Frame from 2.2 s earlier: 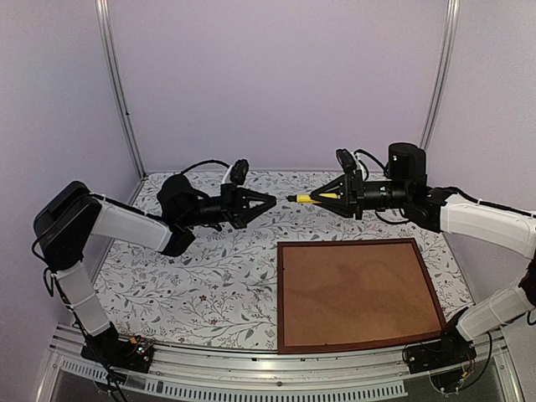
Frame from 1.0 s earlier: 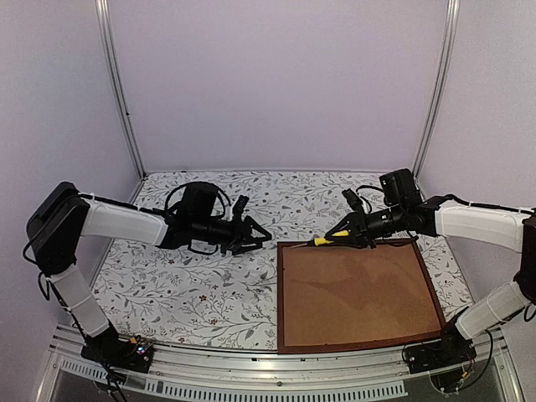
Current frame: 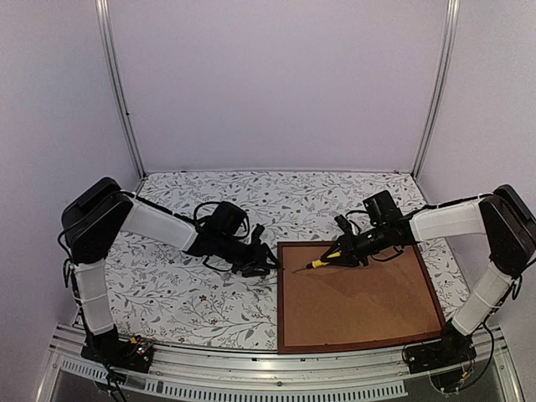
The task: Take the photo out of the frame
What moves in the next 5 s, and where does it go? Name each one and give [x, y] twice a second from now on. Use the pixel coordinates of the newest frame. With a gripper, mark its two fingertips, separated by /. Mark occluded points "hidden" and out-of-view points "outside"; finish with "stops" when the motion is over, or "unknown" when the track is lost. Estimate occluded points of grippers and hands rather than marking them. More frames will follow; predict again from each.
yellow screwdriver: [322, 261] [317, 260] [315, 260] [314, 260] [312, 256] [306, 251] [298, 251] hidden hidden hidden hidden
robot's left gripper: [269, 272]/[280, 267] [274, 274]/[280, 271] [275, 274]/[281, 272] [278, 273]/[279, 272] [278, 273]/[279, 272] [279, 272]/[279, 272] [278, 272]/[278, 272] [278, 272]/[278, 272] [278, 272]/[278, 272] [278, 272]/[278, 272] [271, 276]/[271, 276]
robot's right gripper: [323, 259]/[326, 261] [319, 259]/[322, 262] [315, 259]/[318, 261] [315, 259]/[318, 261] [312, 256]/[315, 258] [305, 248]/[309, 250] [295, 250]/[301, 251] [280, 259]/[287, 259] [273, 265]/[280, 264] stops

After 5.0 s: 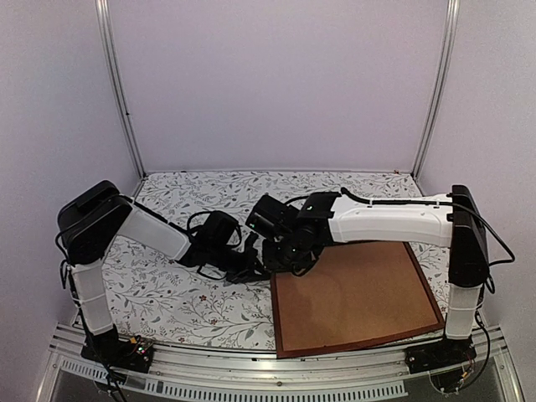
yellow screwdriver: hidden [281, 269] [282, 261] [297, 237] [295, 206] [285, 196] [280, 194] [284, 191] [288, 188] [279, 194] [246, 205]
robot's left gripper: [269, 276]/[269, 276] [270, 269]/[270, 269] [257, 244]/[261, 243] [250, 233]/[257, 228] [256, 214]/[261, 199] [261, 208]/[263, 191] [260, 191]/[260, 179] [258, 181]/[257, 175] [257, 178]/[257, 176] [253, 178]/[253, 178] [212, 184]/[212, 184]
robot's right gripper: [273, 267]/[280, 267] [279, 268]/[286, 268] [283, 258]/[290, 258] [300, 234]/[306, 235] [293, 203]/[298, 203] [284, 193]/[289, 193] [277, 194]/[282, 195] [289, 187]/[292, 190] [288, 186]/[291, 189] [283, 182]/[295, 195] [294, 186]/[318, 199]

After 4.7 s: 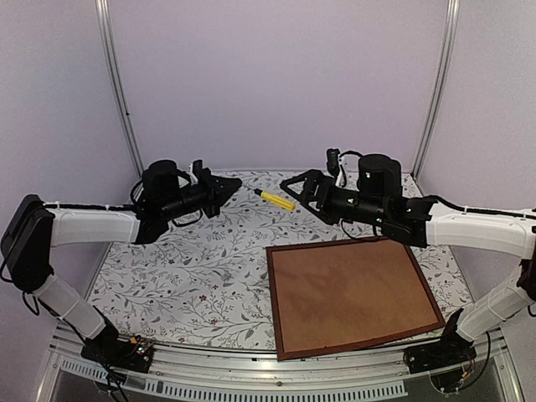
yellow screwdriver: [271, 199] [230, 213] [202, 227] [192, 224] [188, 221] [188, 221] [188, 221] [188, 221] hidden hidden hidden
dark wooden picture frame: [348, 292] [348, 292] [348, 292] [348, 292] [348, 292] [348, 292] [348, 292] [348, 292] [347, 289] [346, 286] [343, 281]
brown backing board: [348, 292] [348, 292] [348, 292] [348, 292] [348, 292] [348, 292] [348, 292] [348, 292] [347, 289] [346, 286] [343, 281]
robot's left gripper: [239, 182]/[239, 182] [193, 184]/[193, 184] [192, 199]/[192, 199] [189, 207]/[189, 207] [184, 205]/[190, 203] [183, 204]/[193, 201] [177, 192]/[195, 185] [196, 208]/[214, 195] [201, 223]/[218, 209] [194, 226]/[210, 212] [206, 241]/[221, 229]
robot's right gripper: [283, 184]/[303, 201] [303, 187]/[331, 197] [310, 195]/[340, 199] [308, 214]/[338, 214] [310, 224]/[341, 222] [311, 245]/[342, 239] [287, 275]/[317, 268] [267, 295]/[290, 289] [268, 303]/[278, 300] [270, 301]/[276, 299] [268, 290]/[273, 289]

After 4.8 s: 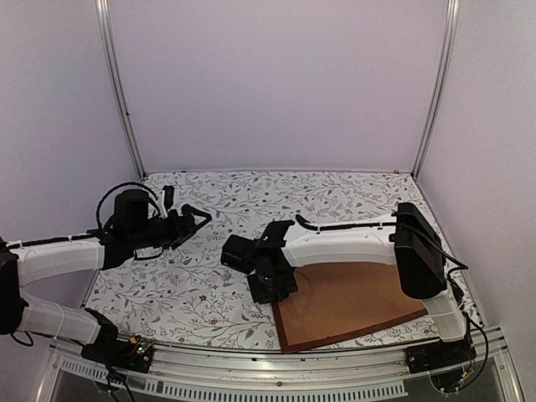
dark wooden picture frame: [346, 284] [339, 277] [336, 273] [333, 271] [327, 266] [320, 262] [311, 256] [301, 246] [297, 239] [297, 238] [296, 231]
brown backing board: [346, 284] [339, 277] [336, 273] [333, 271] [327, 266] [320, 261] [311, 255] [301, 245] [297, 238] [297, 237] [296, 231]
robot's left gripper: [196, 231]/[211, 218] [225, 257]/[238, 244] [244, 260]/[256, 247] [254, 255]/[260, 247] [260, 249]/[262, 245] [256, 244]/[258, 240] [244, 229]/[246, 225] [235, 214]/[236, 210] [233, 211]/[235, 207] [232, 210]/[233, 206] [230, 205]/[232, 199]
robot's right gripper: [271, 295]/[276, 294] [262, 286]/[267, 284] [258, 282]/[264, 281] [258, 279]/[263, 278] [257, 273]/[264, 272] [251, 257]/[280, 245] [272, 273]/[305, 243] [268, 295]/[297, 256] [272, 303]/[295, 265] [279, 282]/[296, 256] [280, 268]/[285, 259]

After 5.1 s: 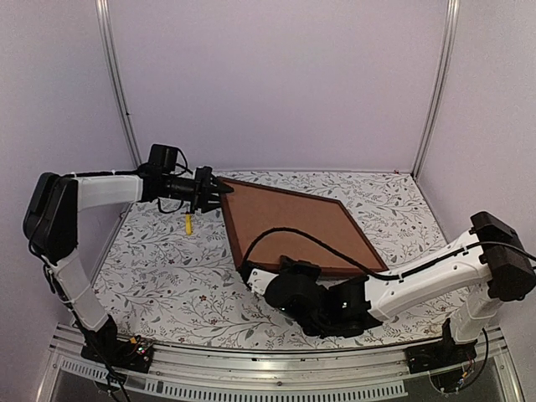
dark wooden picture frame: [296, 229] [291, 214] [289, 191] [294, 179] [292, 169] [291, 158] [303, 167] [289, 234] [286, 252] stops
brown backing board: [296, 229] [291, 213] [289, 190] [294, 178] [292, 171] hidden hidden hidden hidden hidden hidden
cat photo: hidden hidden hidden hidden hidden [291, 161] [302, 167] [287, 233] [284, 249] [289, 249] [290, 251]
robot's left gripper: [229, 202]/[232, 190] [223, 176]/[230, 151] [211, 148]/[220, 125] [201, 164]/[202, 134] [186, 135]/[190, 107] [181, 141]/[191, 117] [183, 155]/[192, 133] [189, 193]/[200, 172] [203, 229]/[217, 211] [209, 243]/[225, 227] [212, 248]/[229, 233]
robot's right gripper: [280, 264]/[284, 255] [276, 232]/[279, 225] [271, 200]/[276, 193] [276, 193]/[280, 186] [279, 173]/[283, 166] [293, 130]/[299, 125] [339, 123]/[342, 124] [334, 182]/[335, 186] [326, 208]/[327, 212] [326, 206]/[333, 217] [324, 211]/[344, 220]

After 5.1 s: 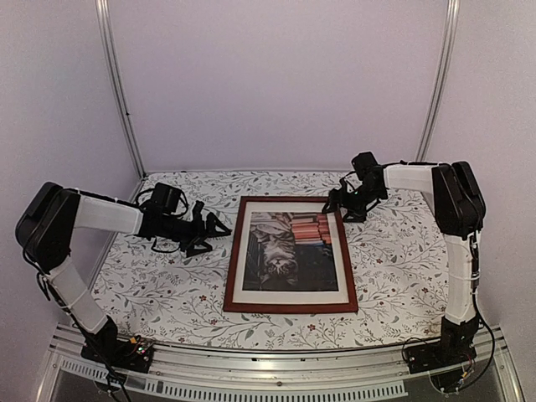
dark wooden picture frame: [290, 254] [290, 254] [290, 254] [280, 253] [269, 252] [266, 251] [266, 251] [266, 251] [265, 251] [267, 249] [272, 247]
robot's left gripper: [212, 248]/[230, 233] [215, 248]/[235, 235] [212, 251]/[233, 238] [205, 253]/[228, 243] [197, 256]/[221, 248] [195, 256]/[220, 249] [196, 257]/[220, 250] [193, 259]/[215, 253] [204, 258]/[217, 257] [207, 255]/[213, 255] [222, 249]/[228, 249]
robot's right gripper: [323, 212]/[344, 220] [327, 222]/[353, 226] [321, 246]/[349, 249] [303, 249]/[331, 252] [300, 250]/[328, 252] [305, 251]/[334, 252] [306, 254]/[335, 255] [301, 258]/[327, 259] [304, 260]/[323, 259] [315, 258]/[325, 257] [334, 248]/[345, 246]

